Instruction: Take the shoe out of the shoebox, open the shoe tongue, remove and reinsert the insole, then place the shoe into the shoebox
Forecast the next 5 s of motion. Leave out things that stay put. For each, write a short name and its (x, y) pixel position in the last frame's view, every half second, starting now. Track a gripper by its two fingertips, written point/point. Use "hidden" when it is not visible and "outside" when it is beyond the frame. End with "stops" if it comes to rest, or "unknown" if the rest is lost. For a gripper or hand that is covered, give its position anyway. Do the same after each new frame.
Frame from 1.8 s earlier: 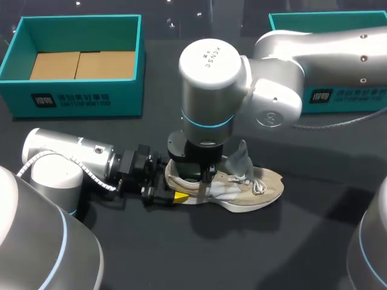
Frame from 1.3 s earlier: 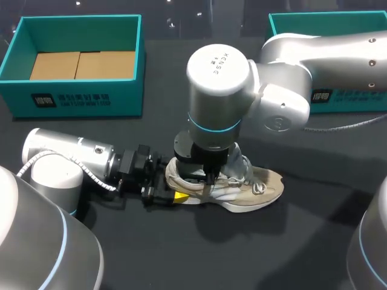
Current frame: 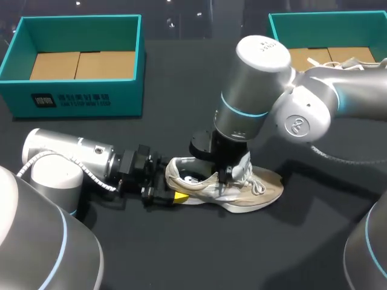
black insole with white logo: (224, 186) (224, 186) (224, 184) (223, 181) (220, 178) (212, 175) (206, 173) stops
robot's right gripper: (213, 188)/(213, 187) (212, 189)/(212, 188) (217, 182)/(217, 181) (221, 178)/(221, 176) (216, 171)/(216, 170) (205, 168)/(205, 167) (198, 171)/(195, 159) (202, 170)/(200, 158) (204, 164)/(201, 152) (207, 162)/(203, 150) (204, 162)/(200, 153)

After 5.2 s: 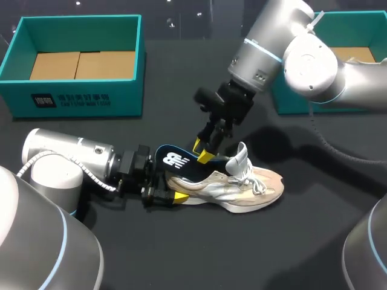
black insole with white logo: (205, 172) (205, 172) (205, 172) (205, 172) (206, 172) (193, 165) (183, 145) (178, 128) (181, 117) (195, 118) (209, 121)
robot's right gripper: (200, 163)/(196, 155) (194, 167)/(190, 160) (193, 170)/(189, 165) (190, 171)/(187, 166) (187, 171)/(185, 169) (174, 164)/(173, 163) (159, 149)/(158, 148) (164, 128)/(164, 127) (163, 105)/(163, 104) (179, 106)/(178, 104) (197, 102)/(197, 100)

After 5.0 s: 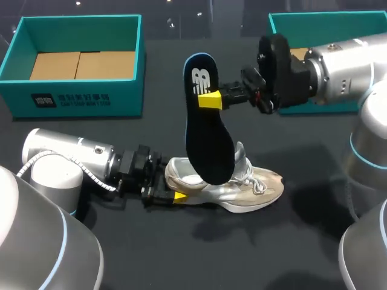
black insole with white logo: (209, 121) (217, 130) (229, 140) (233, 144) (238, 147) (241, 150) stops
robot's left gripper: (191, 173)/(188, 197) (191, 173)/(188, 197) (191, 173)/(188, 197) (191, 173)/(188, 197) (191, 172)/(188, 197) (189, 170)/(186, 197) (181, 169)/(178, 196) (175, 166)/(172, 194) (173, 164)/(170, 191) (168, 159)/(165, 187) (168, 155)/(163, 183)
robot's right gripper: (197, 102)/(197, 100) (210, 109)/(210, 108) (223, 117)/(223, 116) (231, 126)/(231, 125) (234, 127)/(234, 126) stops

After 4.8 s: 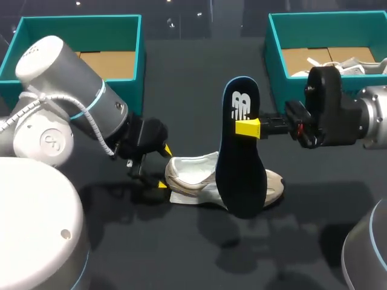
beige and white sneaker: (223, 184) (223, 184) (223, 184) (223, 184) (223, 184) (223, 184) (222, 183) (222, 182) (215, 177) (210, 174) (197, 169)
robot's left gripper: (168, 160)/(164, 188) (170, 157)/(165, 185) (176, 157)/(172, 185) (183, 151)/(179, 179) (197, 141)/(193, 170) (210, 143)/(208, 171) (218, 152)/(217, 168) (218, 164)/(218, 166) (213, 162)/(212, 162) (208, 158)/(207, 159) (202, 152)/(201, 153)

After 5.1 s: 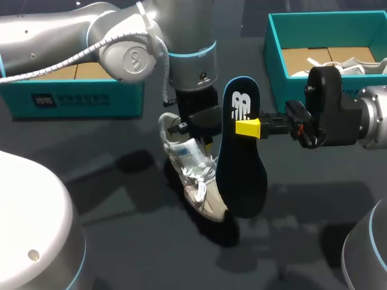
beige and white sneaker: (193, 168) (195, 174) (197, 179) (200, 184) (203, 189) stops
black insole with white logo: (241, 150) (241, 150) (241, 150) (241, 150) (241, 150) (241, 150) (241, 150) (241, 150) (241, 150) (246, 146) (253, 140)
robot's left gripper: (203, 153)/(202, 154) (209, 160)/(208, 160) (206, 167)/(204, 167) (207, 175)/(206, 175) (213, 180)/(212, 180) (233, 176)/(211, 177) (240, 143)/(206, 152) (215, 106)/(184, 126) (192, 93)/(169, 120) (196, 84)/(182, 112) (200, 79)/(194, 107)

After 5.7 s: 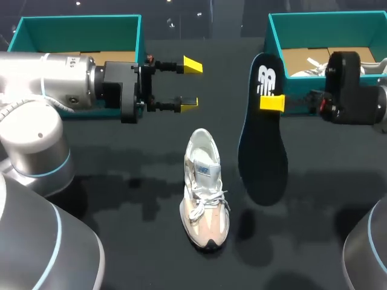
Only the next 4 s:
black insole with white logo: (264, 132) (264, 114) (264, 95) (260, 86) (250, 88) (239, 90) (230, 92) (224, 91) (217, 91)
robot's left gripper: (202, 72)/(198, 102) (202, 72)/(198, 102) (202, 72)/(198, 102) (201, 72)/(197, 102) (210, 66)/(207, 95) (221, 70)/(216, 96) (227, 77)/(225, 91) (229, 82)/(228, 87) (226, 84)/(226, 86)
robot's right gripper: (259, 102)/(259, 102) (271, 65)/(271, 66) (266, 60)/(266, 61) (255, 47)/(255, 48) (234, 57)/(234, 59) (225, 63)/(225, 65) (222, 66)/(222, 68) (219, 67)/(219, 68) (221, 63)/(220, 73)

